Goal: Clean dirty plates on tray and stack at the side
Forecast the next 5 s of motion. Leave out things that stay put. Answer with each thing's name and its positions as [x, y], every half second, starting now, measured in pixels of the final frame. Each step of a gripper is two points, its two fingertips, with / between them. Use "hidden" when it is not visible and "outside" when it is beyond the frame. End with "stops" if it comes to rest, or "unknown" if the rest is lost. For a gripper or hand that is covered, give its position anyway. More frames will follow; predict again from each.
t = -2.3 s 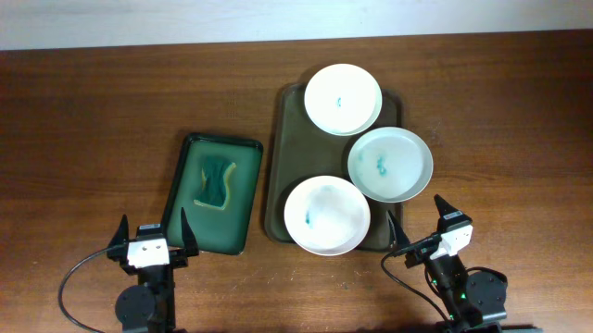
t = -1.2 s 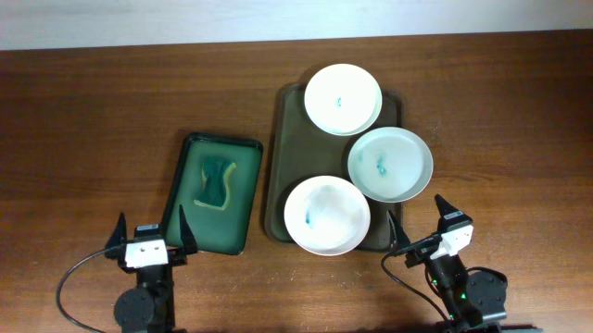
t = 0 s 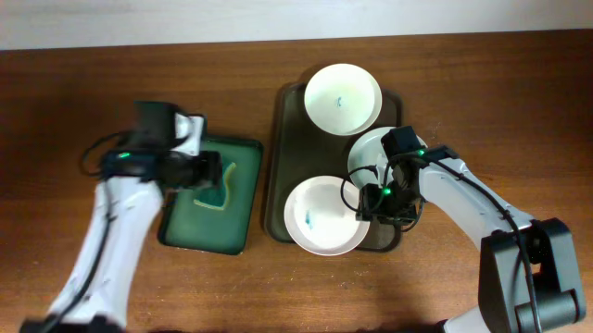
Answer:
green and yellow sponge: [215, 182] [217, 176] [249, 178] [315, 193] [322, 188] [302, 188] [240, 167] [224, 180] stops
pinkish white plate: [327, 216] [327, 216] [327, 212] [328, 203] [329, 199] [328, 198] [327, 198] [345, 180] [349, 171] [348, 168] [350, 164]
pale blue plate: [390, 165] [390, 165] [391, 162] [396, 157] [397, 154] stops
robot's left gripper: [190, 170]/[219, 170] [220, 186]/[220, 186] [249, 163]/[249, 163] [321, 195]/[321, 195] [325, 188]/[325, 188] [320, 202]/[320, 202] [240, 156]/[240, 156] [215, 170]/[230, 168] [200, 146]/[226, 143] stops
robot's right gripper: [358, 217]/[380, 220] [366, 213]/[387, 217] [366, 211]/[366, 211] [368, 208]/[368, 208] [369, 205]/[369, 205] [368, 206]/[368, 206] [368, 207]/[368, 207] [391, 180]/[392, 180] [378, 172]/[378, 172] [379, 171]/[379, 171] [398, 161]/[398, 161]

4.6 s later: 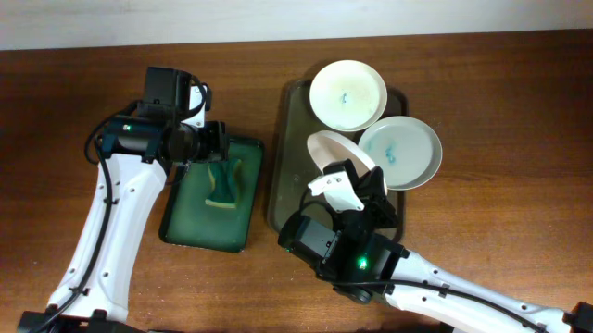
green and yellow sponge: [222, 183] [222, 183] [222, 183] [222, 183] [222, 183] [222, 186] [261, 168] [339, 195] [356, 201] [314, 188] [241, 166]
pinkish white plate: [347, 167] [379, 167] [492, 182] [476, 181] stops
pale blue plate: [399, 153] [399, 153] [399, 153] [399, 153] [360, 181] [348, 192] [346, 194] [347, 195] [345, 194] [339, 193] [345, 200]
robot's left gripper: [199, 145]/[227, 143] [198, 146]/[228, 144] [198, 146]/[228, 144] [197, 147]/[229, 145] [192, 157]/[220, 154] [225, 186]/[225, 186] [268, 155]/[268, 155] [341, 194]/[341, 194] [357, 191]/[357, 191] [306, 185]/[306, 185] [244, 151]/[244, 151]
robot's right gripper: [378, 170]/[378, 170] [430, 157]/[430, 157] [504, 204]/[515, 218] [428, 148]/[448, 150] [413, 177]/[413, 177] [388, 190]/[390, 190] [385, 200]/[385, 200] [386, 200]/[386, 200] [384, 201]/[384, 201] stops

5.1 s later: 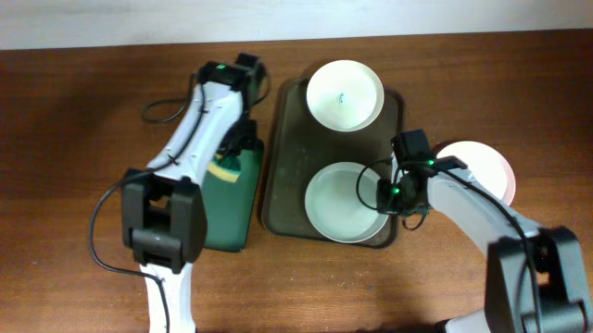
green and yellow sponge: [225, 162] [225, 172] [225, 172] [225, 172] [225, 172] [225, 172] [225, 172] [235, 154] [258, 157] [285, 167] [311, 177]
pale blue plate: [347, 202] [376, 169] [378, 159] [390, 163] [424, 172] [466, 177] [474, 179] stops
cream white plate: [345, 95] [345, 95] [345, 95] [345, 95] [345, 95] [345, 95] [344, 122] [340, 176] [336, 184] [332, 179] [328, 175]
robot's left gripper: [228, 156]/[228, 156] [228, 168]/[228, 168] [227, 167]/[227, 167] [227, 167]/[227, 167] [227, 167]/[227, 167] [227, 167]/[227, 167] [227, 168]/[227, 168] [226, 148]/[226, 148] [344, 181]/[344, 181] [315, 171]/[315, 171] [319, 173]/[319, 173]
robot's right gripper: [390, 204]/[390, 204] [414, 166]/[415, 166] [405, 162]/[405, 162] [405, 162]/[406, 162] [512, 194]/[512, 194] [420, 105]/[444, 107] [378, 117]/[379, 117] [380, 182]/[380, 183] [383, 186]/[383, 187] [387, 193]/[388, 193] [364, 175]/[365, 175]

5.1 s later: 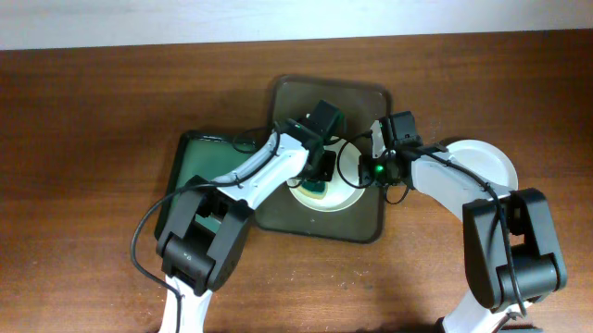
green and yellow sponge: [315, 179] [317, 169] [338, 176] [313, 177] [256, 174] [232, 176] stops
cream white plate: [327, 174] [338, 173] [347, 173] [353, 172] [365, 168] [377, 166] [381, 166] [412, 170] [470, 177] stops
large dark tray: [322, 159] [331, 159] [340, 159] stops
robot's left gripper: [316, 173]/[316, 173] [325, 165]/[325, 165] [352, 176]/[352, 176] [333, 180]/[333, 180] [236, 147]/[236, 147] [223, 164]/[243, 165] [189, 133]/[240, 130] stops
robot's right gripper: [365, 174]/[365, 174] [379, 178]/[380, 178] [384, 177]/[385, 177] [380, 181]/[381, 181] [415, 170]/[415, 170] [405, 166]/[405, 166] [408, 166]/[408, 166] [453, 166]/[454, 166] [478, 178]/[507, 207] [398, 210]/[446, 192] [403, 211]/[453, 194]

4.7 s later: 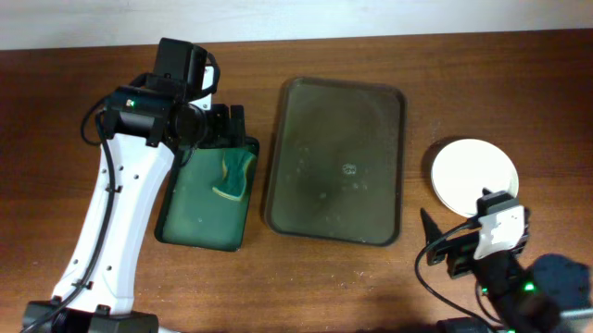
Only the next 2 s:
robot's left gripper: [189, 133]/[240, 130] [189, 133]/[240, 130] [173, 125]/[227, 122] [141, 208]/[192, 200] [147, 216]/[194, 206]
robot's right gripper: [421, 209]/[478, 191] [395, 212]/[442, 195] stops

